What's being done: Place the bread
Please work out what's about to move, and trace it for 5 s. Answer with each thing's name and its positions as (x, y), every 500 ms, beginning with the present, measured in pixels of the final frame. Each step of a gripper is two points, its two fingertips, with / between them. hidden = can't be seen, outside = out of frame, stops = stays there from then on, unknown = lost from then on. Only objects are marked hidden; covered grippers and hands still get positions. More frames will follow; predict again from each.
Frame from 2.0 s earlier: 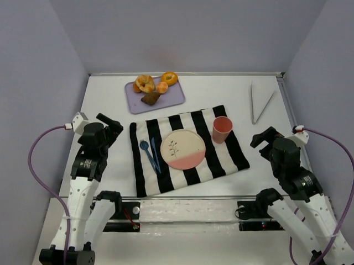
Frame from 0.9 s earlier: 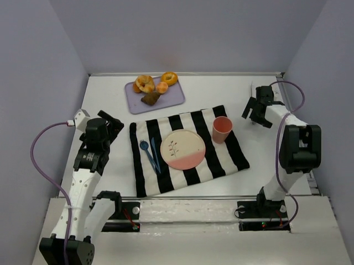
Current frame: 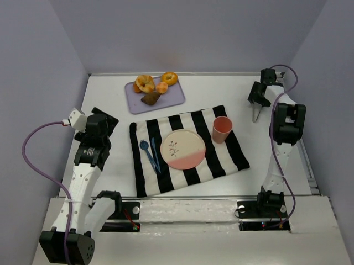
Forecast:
metal tongs: (258, 103) (265, 91) (211, 92) (171, 111) (160, 103) (163, 107) (186, 130) (200, 151) (202, 148) (185, 120) (177, 103)
brown croissant: (151, 98) (151, 98) (151, 98) (151, 98) (150, 99) (152, 101) (169, 118) (179, 144) (181, 150) stops
robot's left gripper: (98, 133)/(109, 117) (97, 132)/(109, 116) (102, 133)/(114, 118) (103, 133)/(115, 118) (104, 133)/(116, 118) (104, 133)/(117, 118) (110, 130)/(123, 117) (134, 131)/(149, 120) (131, 129)/(146, 118) (126, 127)/(142, 116) (123, 123)/(139, 112)
robot's right gripper: (253, 102)/(263, 106) (260, 91)/(265, 93) (208, 94)/(213, 93) (167, 113)/(176, 114) (156, 105)/(166, 106) (158, 108)/(163, 109) (185, 120)/(190, 120) (195, 161)/(200, 160) (197, 153)/(206, 151) (182, 120)/(191, 118) (171, 103)/(181, 101)

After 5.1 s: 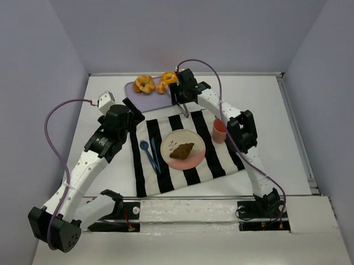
metal tongs: (176, 101) (170, 104) (172, 103) (179, 100) (187, 123) (197, 160) (206, 173) (204, 167) (205, 165) (210, 152) (228, 121)
brown croissant: (181, 151) (181, 151) (181, 151) (181, 151) (181, 151) (181, 151) (182, 150) (184, 140) (185, 137) stops
small round bun: (162, 87) (161, 87) (160, 87) (164, 83) (164, 108) (169, 149) (183, 164) (184, 151) (187, 148) stops
robot's left gripper: (123, 122)/(139, 111) (120, 119)/(136, 107) (118, 118)/(134, 106) (116, 116)/(131, 104) (119, 121)/(134, 109) stops
robot's right gripper: (171, 103)/(182, 101) (165, 107)/(175, 105) (166, 104)/(171, 103) (170, 93)/(175, 92) (184, 132)/(188, 130) (200, 175)/(203, 172) (203, 177)/(206, 175) (204, 167)/(207, 165) (200, 169)/(209, 165) (204, 159)/(214, 156) (223, 119)/(232, 119)

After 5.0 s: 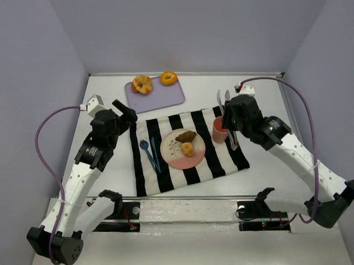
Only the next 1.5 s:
metal tongs: (229, 119) (257, 99) (256, 106) (256, 107)
robot's left gripper: (119, 122)/(134, 110) (122, 117)/(137, 106) (121, 116)/(137, 105) (113, 117)/(129, 104)
robot's right gripper: (223, 119)/(232, 119) (258, 91)/(266, 93) (248, 106)/(262, 110) (266, 93)/(284, 102)

